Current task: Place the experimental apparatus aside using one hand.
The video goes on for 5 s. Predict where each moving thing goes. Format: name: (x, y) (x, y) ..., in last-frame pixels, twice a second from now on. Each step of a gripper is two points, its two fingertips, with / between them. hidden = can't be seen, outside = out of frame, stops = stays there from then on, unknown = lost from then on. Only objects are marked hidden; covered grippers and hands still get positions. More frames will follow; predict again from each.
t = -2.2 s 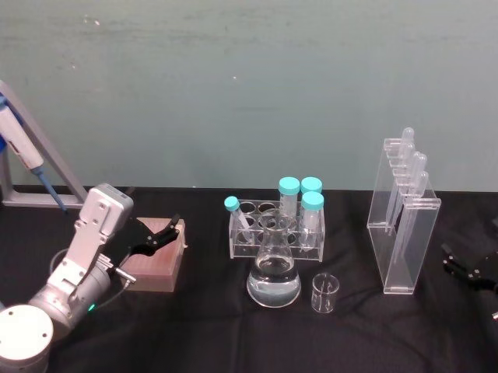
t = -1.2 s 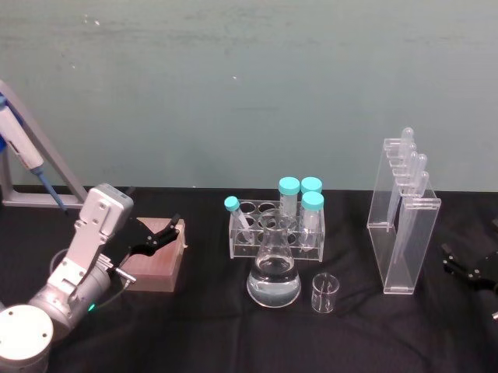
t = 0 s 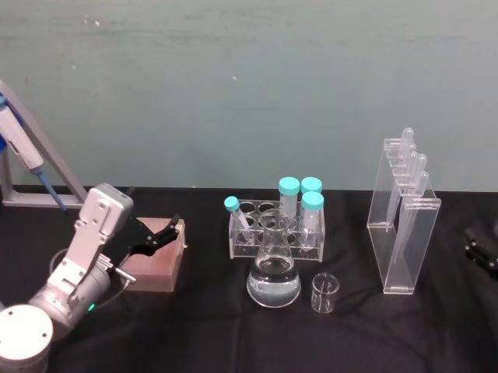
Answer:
robot's right gripper: (472, 233)/outside (477, 211)/outside (451, 204)/outside (426, 187)/(486, 167) (415, 187)/(473, 176) (399, 193)/(456, 185) (388, 191)/(445, 186) (395, 188)/(452, 184) (395, 187)/(451, 183) (393, 188)/(448, 184) (389, 189)/(443, 185)

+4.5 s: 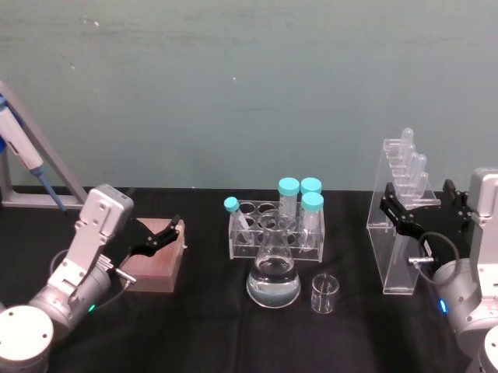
robot's right gripper: (393, 188)/(448, 184) (389, 189)/(443, 185) (389, 186)/(442, 182) (387, 186)/(440, 182) (386, 187)/(438, 182) stops

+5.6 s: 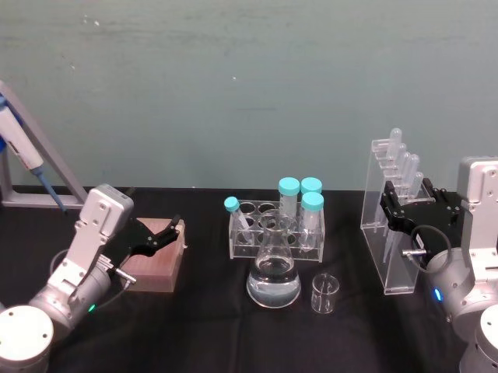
clear acrylic dropper rack: (398, 212) (398, 212) (400, 213) (404, 213) (410, 210) (416, 205) (430, 199) (449, 196) (466, 195) (482, 196) (494, 198)
robot's right gripper: (393, 186)/(425, 183) (393, 186)/(425, 183) (396, 182)/(427, 180) (399, 180)/(431, 178) (404, 175)/(436, 173) (410, 170)/(443, 169) (423, 166)/(456, 164) (443, 162)/(478, 161) (464, 163)/outside (483, 165)/outside (496, 167)/outside

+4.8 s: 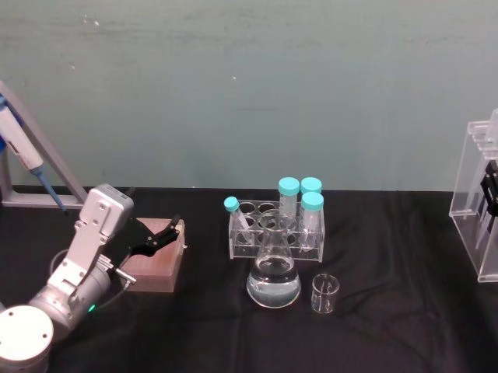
clear acrylic dropper rack: (492, 198) (496, 198) (496, 200) (496, 201) (496, 205) (496, 207) stops
robot's right gripper: (494, 167)/outside outside outside outside outside outside outside outside stops

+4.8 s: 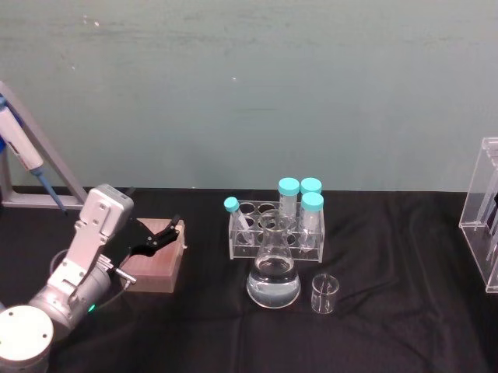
robot's right gripper: outside outside (496, 185)/outside (496, 184)/outside outside outside outside outside (459, 168)/outside (424, 185)/(470, 163) (401, 205)/(440, 181)

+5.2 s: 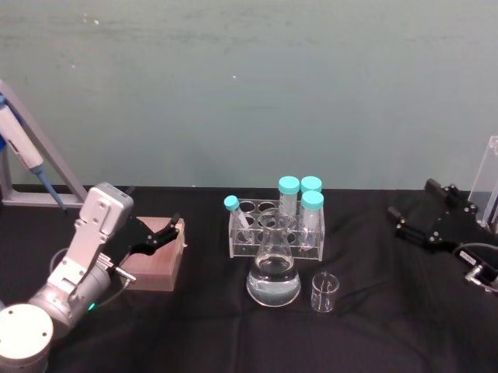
robot's right gripper: (390, 213)/(427, 186) (365, 234)/(396, 201) (345, 251)/(372, 214) (330, 271)/(351, 232) (323, 288)/(340, 246) (318, 297)/(333, 255) (314, 297)/(329, 256) (314, 299)/(328, 259) stops

